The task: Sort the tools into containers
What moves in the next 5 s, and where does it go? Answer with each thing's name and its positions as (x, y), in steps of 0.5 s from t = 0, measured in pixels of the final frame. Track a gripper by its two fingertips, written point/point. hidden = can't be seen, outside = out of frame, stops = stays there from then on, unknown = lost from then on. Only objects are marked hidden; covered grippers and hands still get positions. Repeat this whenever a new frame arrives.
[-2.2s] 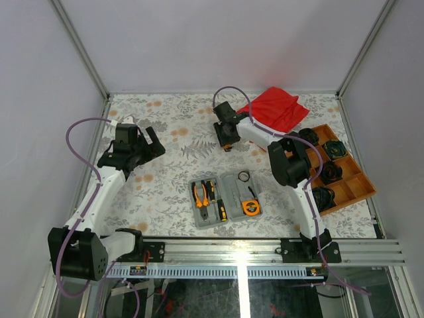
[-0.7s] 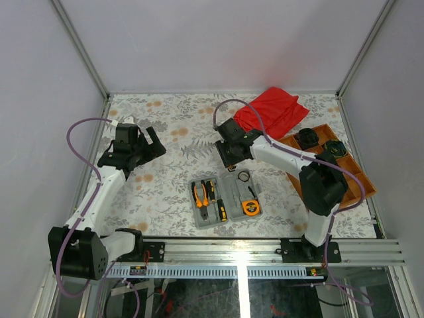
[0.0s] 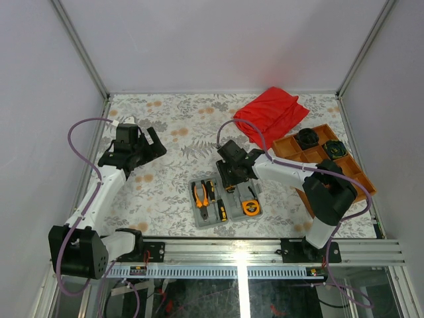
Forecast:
orange and black hex key set: (230, 187) (229, 186) (229, 185) (229, 184) (229, 184) (229, 184) (229, 184) (229, 184) (232, 182) (234, 178) (229, 178)
robot's left gripper: (145, 158)/(164, 149) (146, 158)/(164, 149) (149, 160)/(169, 149) (144, 166)/(164, 154) (142, 170)/(162, 158) (149, 177)/(168, 166) (153, 178)/(172, 167) (156, 180)/(174, 170) (162, 182)/(179, 172) (166, 185)/(183, 174) (171, 186)/(187, 175)
robot's right gripper: (225, 185)/(232, 182) (224, 182)/(237, 177) (236, 182)/(257, 176) (239, 182)/(260, 177) (255, 176)/(275, 178) (256, 184)/(271, 186) (256, 187)/(264, 188) (257, 187)/(258, 187) (258, 186)/(258, 186) (261, 184)/(261, 184) (255, 182)/(255, 182)

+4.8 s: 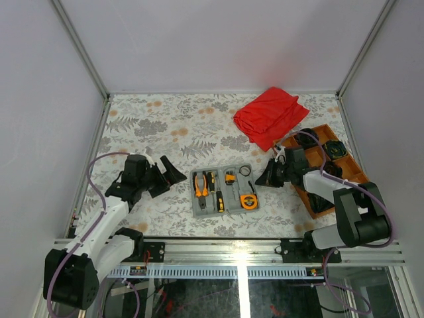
orange and black hex key set: (230, 178) (227, 178) (226, 178) (225, 178) (225, 178) (224, 179) (223, 180) (221, 180) (219, 181) (218, 180) (215, 181)
grey plastic tool case: (225, 191) (221, 191) (221, 191) (221, 191) (221, 191) (220, 192) (219, 193) stops
robot's left gripper: (170, 187)/(186, 176) (176, 188)/(191, 178) (187, 194)/(201, 186) (187, 194)/(202, 187) (191, 195)/(206, 189) (191, 194)/(205, 189) (188, 197)/(203, 191) (187, 196)/(201, 191) (185, 194)/(200, 189) (184, 191)/(199, 185) (200, 175)/(214, 170)
robot's right gripper: (256, 183)/(256, 183) (253, 183)/(253, 183) (253, 183)/(253, 183) (252, 183)/(252, 183) (252, 183)/(252, 183) (252, 183)/(252, 183) (249, 184)/(249, 184) (247, 185)/(247, 185) (244, 185)/(244, 185) (242, 185)/(242, 185) (238, 186)/(238, 186)

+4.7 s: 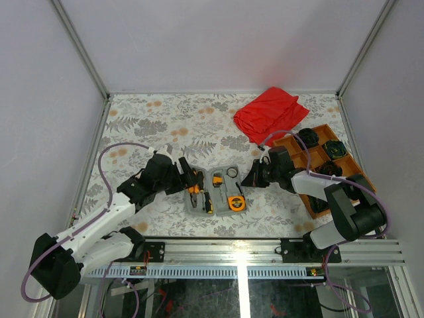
grey plastic tool case: (215, 191) (218, 192) (221, 193) (226, 194) stops
robot's left gripper: (186, 185)/(201, 180) (206, 176)/(220, 172) (215, 181)/(230, 178) (214, 182)/(230, 179) (210, 186)/(226, 184) (218, 186)/(236, 187) (219, 188)/(234, 191) (218, 187)/(233, 190) (213, 189)/(229, 192) stops
robot's right gripper: (241, 184)/(241, 184) (237, 187)/(237, 187) (237, 188)/(237, 188) (240, 190)/(241, 190) (248, 189)/(253, 190) (255, 188)/(258, 189) (255, 190)/(258, 191) (253, 190)/(257, 191) (248, 189)/(251, 189) (256, 191)/(258, 192) (245, 191)/(248, 192)

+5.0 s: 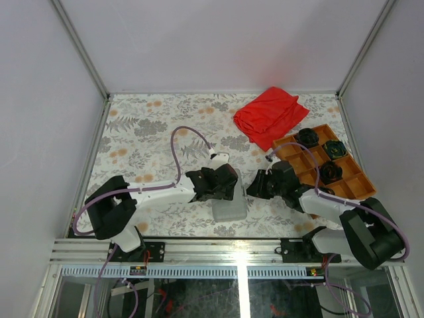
robot's left gripper: (211, 190)/(228, 192) (203, 193)/(220, 194) (191, 188)/(209, 186) (195, 190)/(212, 187) (203, 196)/(217, 193) (206, 195)/(219, 192) (205, 195)/(218, 191) (205, 195)/(218, 191) (199, 191)/(215, 187) (183, 175)/(202, 171) (165, 171)/(189, 168)
robot's right gripper: (245, 191)/(248, 192) (249, 185)/(255, 186) (255, 180)/(267, 181) (245, 182)/(259, 183) (238, 187)/(250, 188) (237, 191)/(245, 191) (236, 190)/(244, 190) (236, 189)/(243, 188) (235, 189)/(245, 187) (245, 183)/(265, 180) (263, 177)/(284, 176)

